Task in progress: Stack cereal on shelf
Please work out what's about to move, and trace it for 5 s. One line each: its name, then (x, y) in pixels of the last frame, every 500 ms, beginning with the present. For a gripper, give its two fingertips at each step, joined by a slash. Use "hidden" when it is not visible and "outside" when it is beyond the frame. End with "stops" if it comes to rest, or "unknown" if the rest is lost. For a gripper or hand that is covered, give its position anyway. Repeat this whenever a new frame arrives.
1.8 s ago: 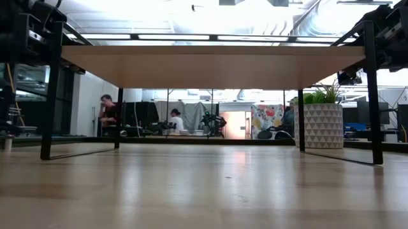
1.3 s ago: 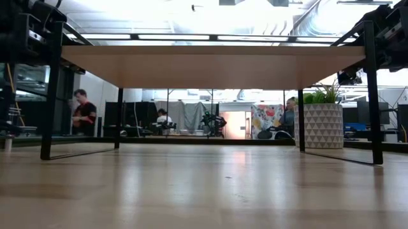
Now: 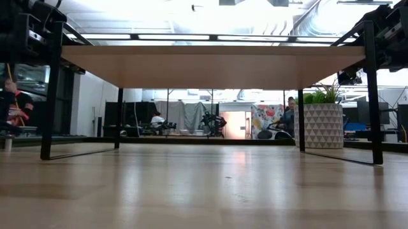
robot's right gripper: (314, 59)/(314, 59) (314, 59)/(314, 59) (314, 59)/(314, 59) (314, 59)/(314, 59) (323, 5)/(323, 5) outside outside outside outside outside outside

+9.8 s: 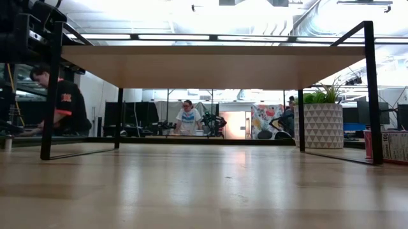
red Froot Loops cereal box: (394, 147) (394, 147) (394, 147) (394, 147) (394, 146) (396, 138) (399, 121) (402, 104) (400, 105) (395, 111) (392, 114)

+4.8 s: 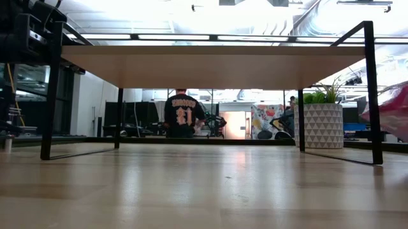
red Froot Loops cereal box: (393, 114) (391, 114) (389, 114) (386, 114) (384, 114) (384, 113) (384, 113) (384, 113) (384, 113) (385, 114) (390, 106)
robot's right gripper: outside outside outside outside (398, 127)/(398, 127) outside (404, 45)/(400, 53) (402, 26)/outside (391, 55)/(406, 65) (380, 82)/(401, 81) (380, 82)/(399, 81)

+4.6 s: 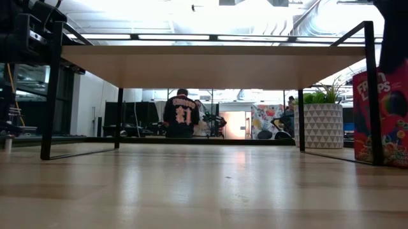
red Froot Loops cereal box: (386, 114) (391, 104) (395, 94) (400, 85) (402, 33) (390, 2) hidden hidden hidden (282, 40) (282, 43)
robot's right gripper: (375, 81)/(397, 81) (381, 82)/(398, 81) outside outside outside outside outside outside (285, 22)/(280, 26) (287, 29)/(280, 30) (288, 33)/(282, 33)

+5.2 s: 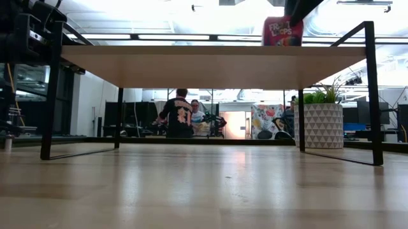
red Froot Loops cereal box: (282, 44) (275, 42) (272, 41) (273, 39) (273, 39) (274, 41) stops
robot's right gripper: (287, 32)/(280, 33) (280, 29)/(273, 30) (278, 28)/(271, 29) (279, 27)/(271, 28) (278, 27)/(271, 28) (280, 27)/(270, 29) (281, 28)/(269, 29) (282, 28)/(268, 28) outside/(267, 4) outside outside

